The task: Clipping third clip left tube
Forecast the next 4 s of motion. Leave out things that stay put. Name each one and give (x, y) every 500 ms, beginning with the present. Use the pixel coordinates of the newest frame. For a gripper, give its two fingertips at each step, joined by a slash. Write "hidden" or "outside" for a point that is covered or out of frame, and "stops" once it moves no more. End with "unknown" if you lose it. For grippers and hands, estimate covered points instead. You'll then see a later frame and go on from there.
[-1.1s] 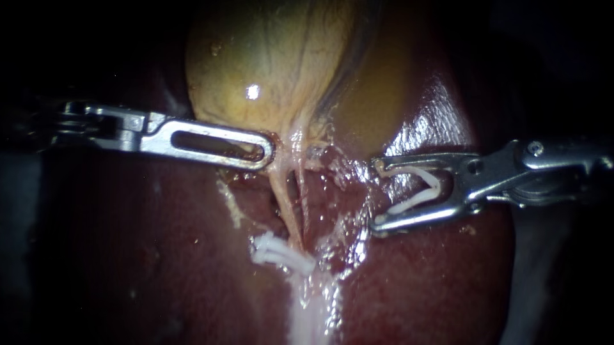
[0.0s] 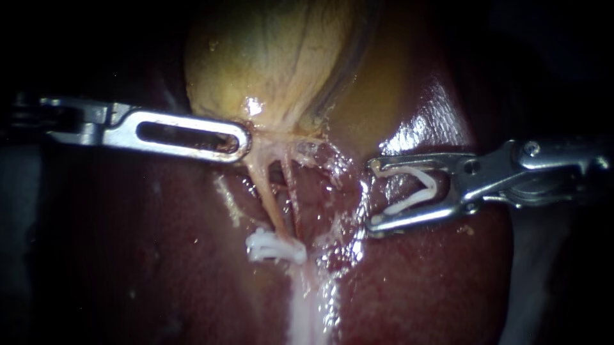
white surgical clip: (407, 190) (364, 193) (322, 196) (279, 199) (265, 198) (254, 196) (252, 194) (252, 186) (253, 180)
right gripper: (369, 165)/(367, 230) (332, 169)/(325, 232) (295, 172)/(282, 234) (257, 176)/(239, 237) (239, 178)/(224, 231) (227, 178)/(213, 226) (223, 180)/(210, 220) (220, 180)/(212, 202) (219, 179)/(214, 190)

